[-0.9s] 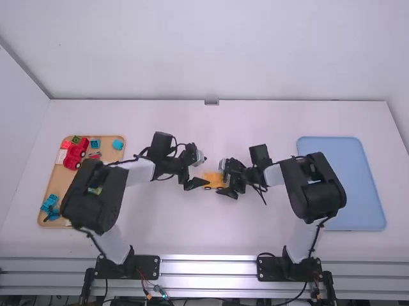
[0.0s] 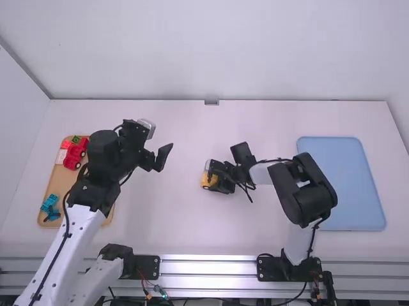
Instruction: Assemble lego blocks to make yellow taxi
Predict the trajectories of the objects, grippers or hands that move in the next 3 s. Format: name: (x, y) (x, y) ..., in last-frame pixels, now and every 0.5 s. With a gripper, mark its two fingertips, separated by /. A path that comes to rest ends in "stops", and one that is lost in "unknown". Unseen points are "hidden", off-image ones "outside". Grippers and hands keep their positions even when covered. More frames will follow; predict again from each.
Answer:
yellow lego taxi: (214, 181) (268, 155) (320, 162) (333, 181) hidden hidden hidden
robot's left gripper: (146, 130)/(172, 145) (143, 123)/(170, 137) (147, 118)/(174, 131) (148, 119)/(174, 132) (137, 122)/(166, 135) (114, 127)/(147, 138) (98, 145)/(123, 147)
robot's right gripper: (210, 187)/(212, 175) (255, 158)/(262, 147) (323, 161)/(338, 162) (321, 170)/(345, 180) (315, 147)/(343, 154) (288, 131)/(320, 128) (295, 139)/(320, 139)

